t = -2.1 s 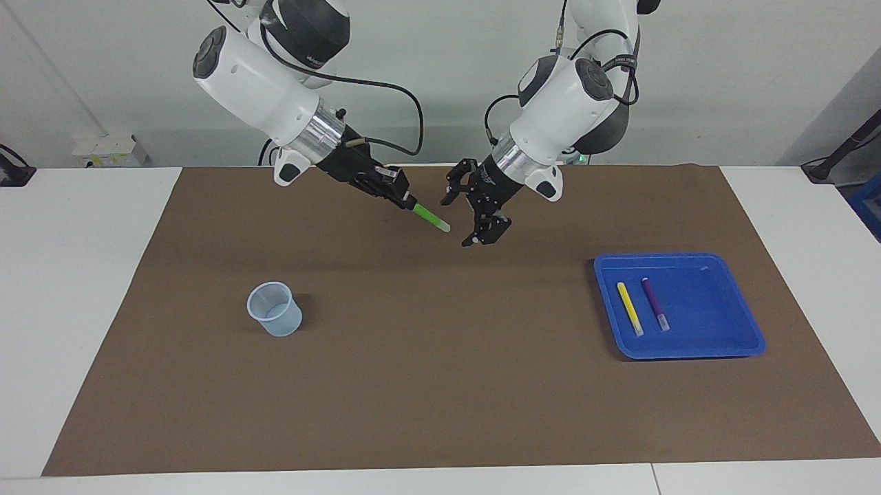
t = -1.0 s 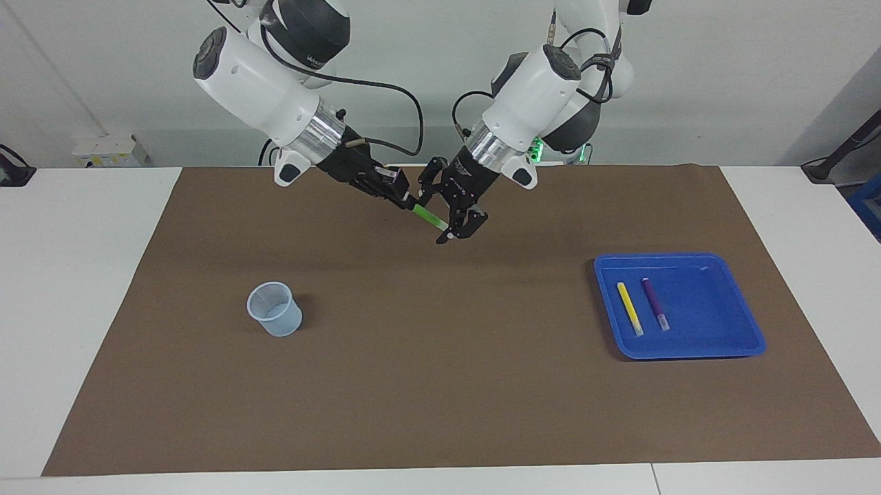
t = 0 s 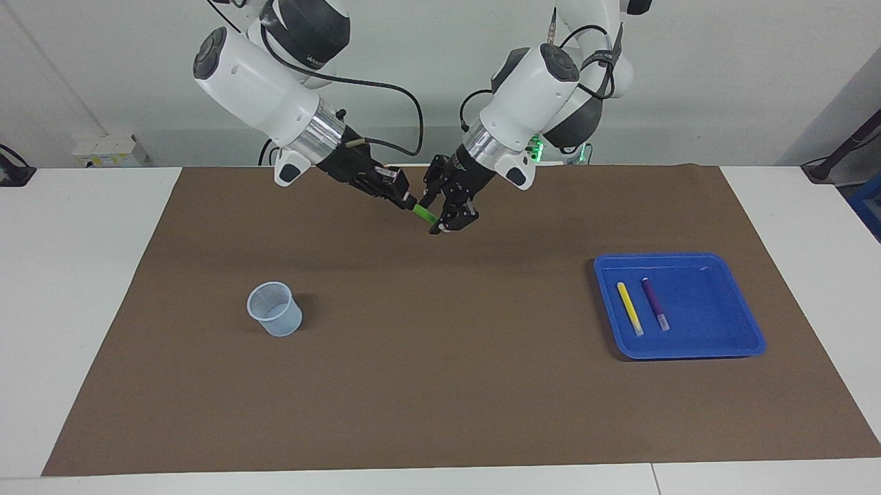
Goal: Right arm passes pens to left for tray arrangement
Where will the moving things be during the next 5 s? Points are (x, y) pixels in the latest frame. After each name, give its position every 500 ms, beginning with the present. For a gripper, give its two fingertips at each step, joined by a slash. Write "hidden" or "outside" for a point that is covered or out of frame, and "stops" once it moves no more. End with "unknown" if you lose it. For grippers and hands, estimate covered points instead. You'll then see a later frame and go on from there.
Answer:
green pen: (425, 214) (427, 212) (427, 211) (427, 202) (489, 207) (561, 214) (628, 224) (679, 248) (698, 274) (703, 287) (697, 300)
robot's left gripper: (433, 233)/(422, 208) (429, 226)/(424, 216) (428, 224)/(426, 217) (426, 214)/(424, 208) (461, 213)/(462, 207) (569, 226)/(573, 222) (622, 233)/(629, 231) (674, 257)/(681, 256) (697, 287)/(705, 286) (700, 298)/(707, 297) (692, 310)/(698, 310)
robot's right gripper: (407, 205)/(413, 205) (407, 205)/(413, 206) (406, 203)/(413, 204) (379, 211)/(405, 211) (284, 225)/(325, 223) (193, 229)/(240, 226) (178, 224)/(228, 224) (195, 214)/(244, 213) stops

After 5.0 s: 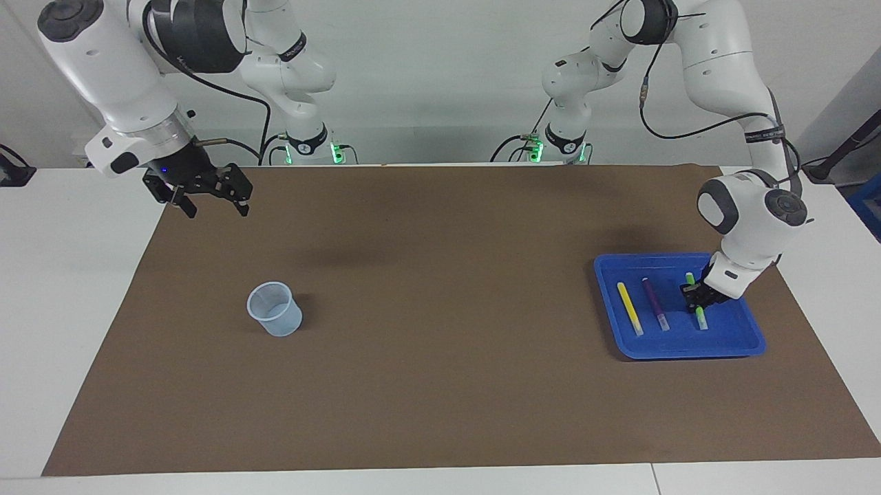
robot's left gripper: (692, 311)/(698, 310) (692, 313)/(699, 313) (687, 313)/(708, 312) (696, 306)/(728, 303) (687, 282)/(722, 278) (692, 234)/(730, 229) (696, 225)/(734, 220) (700, 220)/(739, 214) (686, 188)/(729, 185) (665, 163)/(711, 162) (658, 163)/(703, 162)

